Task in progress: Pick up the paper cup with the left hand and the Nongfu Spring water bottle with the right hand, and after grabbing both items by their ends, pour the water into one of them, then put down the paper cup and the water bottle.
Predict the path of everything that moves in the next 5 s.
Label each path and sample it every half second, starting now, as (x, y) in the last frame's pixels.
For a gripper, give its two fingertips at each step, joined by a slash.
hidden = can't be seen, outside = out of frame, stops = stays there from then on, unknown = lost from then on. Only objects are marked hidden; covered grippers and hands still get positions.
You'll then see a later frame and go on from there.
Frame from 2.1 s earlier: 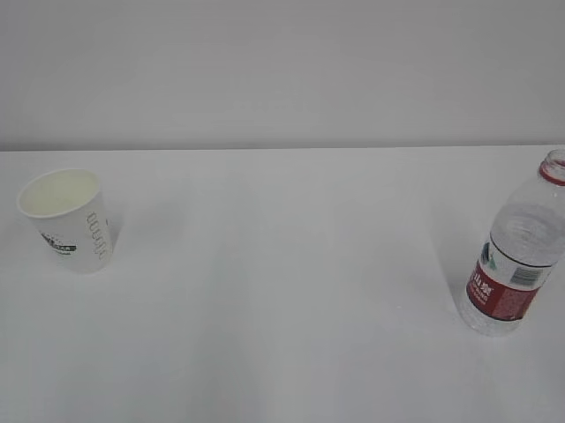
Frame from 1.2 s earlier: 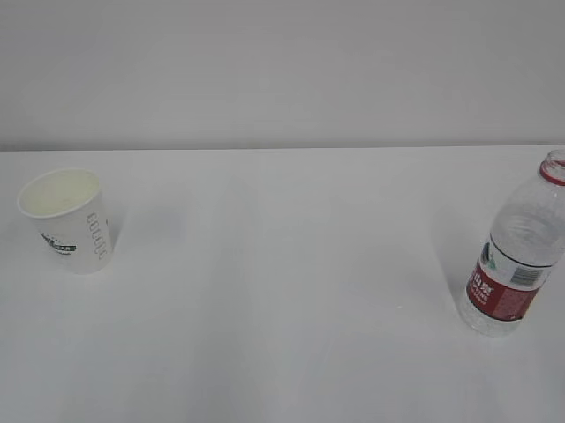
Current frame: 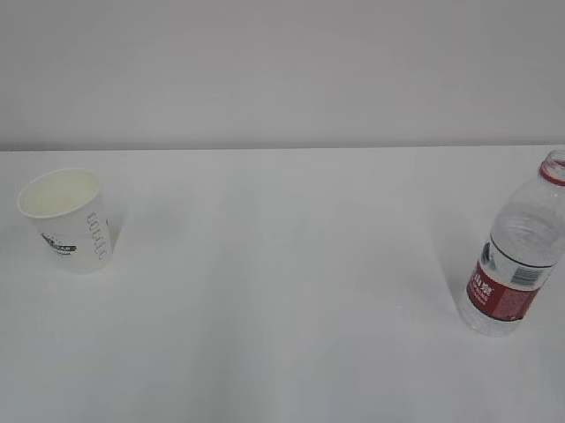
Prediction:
robot's left gripper: outside outside outside outside outside outside outside outside outside outside/(25, 189) outside/(36, 190)

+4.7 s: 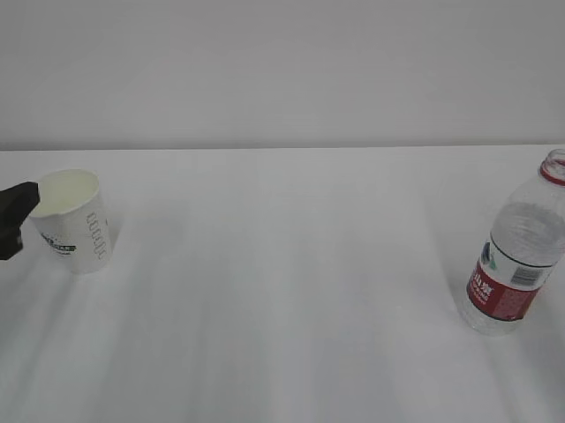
robot's left gripper: outside/(32, 192) outside/(40, 192) (12, 184)/(55, 192) (13, 184)/(55, 192) (13, 184)/(55, 192) (18, 191)/(60, 199) (26, 218)/(66, 225) (22, 254)/(62, 261) (28, 262)/(68, 271) (36, 264)/(75, 275) (36, 264)/(75, 274)
robot's right gripper: outside outside (562, 196)/outside (535, 219)/outside (521, 235)/outside (508, 251)/(560, 245) (506, 282)/(557, 279) (500, 288)/(550, 282) (488, 295)/(537, 287) (490, 286)/(539, 279) (481, 278)/(533, 272)

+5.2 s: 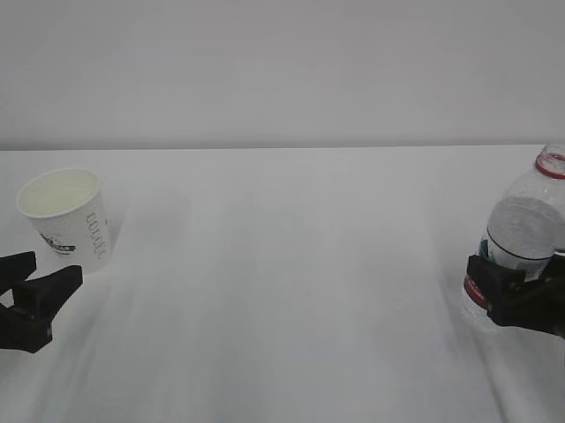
clear water bottle with red label: (516, 241) (516, 241) (516, 241) (515, 239) (516, 236) (516, 235) (516, 234) (515, 234) (520, 233) (538, 228) (555, 220)
robot's left gripper: (36, 264)/(75, 274) (36, 264)/(75, 274) (36, 264)/(75, 274) (36, 264)/(75, 274) (36, 264)/(75, 274) (36, 264)/(74, 274) (37, 264)/(74, 274) (37, 264)/(74, 274) (35, 263)/(72, 273) (27, 262)/(65, 270) (18, 260)/(57, 266)
robot's right gripper: (474, 268)/(526, 261) (470, 264)/(521, 258) (467, 264)/(518, 258) (464, 251)/(515, 245) (467, 251)/(510, 246) (470, 250)/(506, 245) (471, 250)/(506, 245) (470, 250)/(504, 245) (481, 249)/(517, 244) (497, 242)/(535, 237) (513, 228)/(553, 222)

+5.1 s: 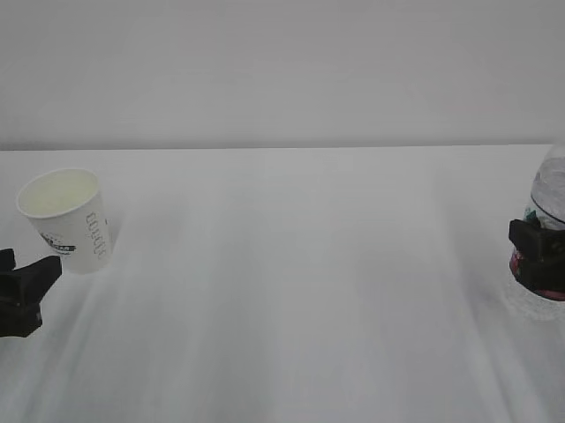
clear water bottle with red label: (560, 218) (563, 206) stops
robot's left gripper: (16, 260)/(54, 265) (17, 260)/(51, 265) (17, 260)/(51, 265) (14, 244)/(63, 250) (32, 248)/(80, 254) (36, 250)/(83, 253) (44, 250)/(95, 253) (48, 234)/(99, 236) (55, 246)/(105, 244) (56, 248)/(106, 245) (59, 235)/(109, 235)
robot's right gripper: (517, 230)/(557, 224) (524, 220)/(563, 214) (536, 214)/outside (534, 217)/outside stops

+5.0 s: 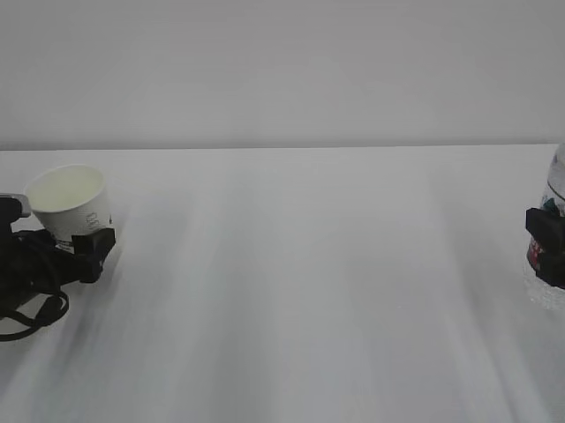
white paper cup: (75, 215) (76, 213) (75, 211) (77, 204) (74, 209) (74, 212) (76, 212) (74, 211) (70, 210) (68, 209) (86, 211)
robot's left gripper: (59, 235)/(109, 235) (60, 230)/(110, 230) (58, 229)/(108, 229) (58, 219)/(108, 217) (57, 225)/(106, 223) (58, 229)/(103, 227) (58, 229)/(108, 228) (55, 229)/(105, 227) (50, 229)/(101, 226) (54, 229)/(93, 226) (70, 229)/(107, 229)

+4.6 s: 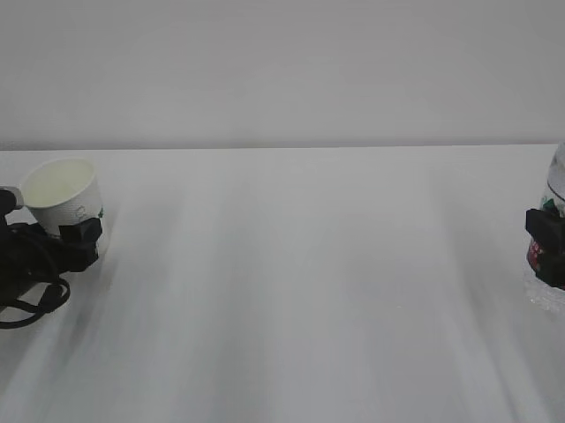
white paper cup: (67, 209) (90, 212) (109, 213) (127, 219) (149, 229) (166, 234) (210, 252) (261, 257) (318, 264) (347, 283) (350, 289)
robot's left gripper: (54, 228)/(93, 226) (75, 229)/(112, 231) (96, 225)/(131, 231) (119, 233)/(150, 241) (143, 247)/(170, 259) (156, 242)/(180, 257) (206, 266)/(228, 288) (252, 258)/(273, 284) (308, 267)/(331, 300) (328, 294)/(352, 333) (330, 295)/(354, 333)
robot's right gripper: (534, 219)/outside (534, 219)/outside (534, 219)/outside (534, 220)/outside (534, 220)/outside (534, 220)/outside (534, 220)/outside (534, 219)/outside (537, 220)/outside (553, 226)/outside outside

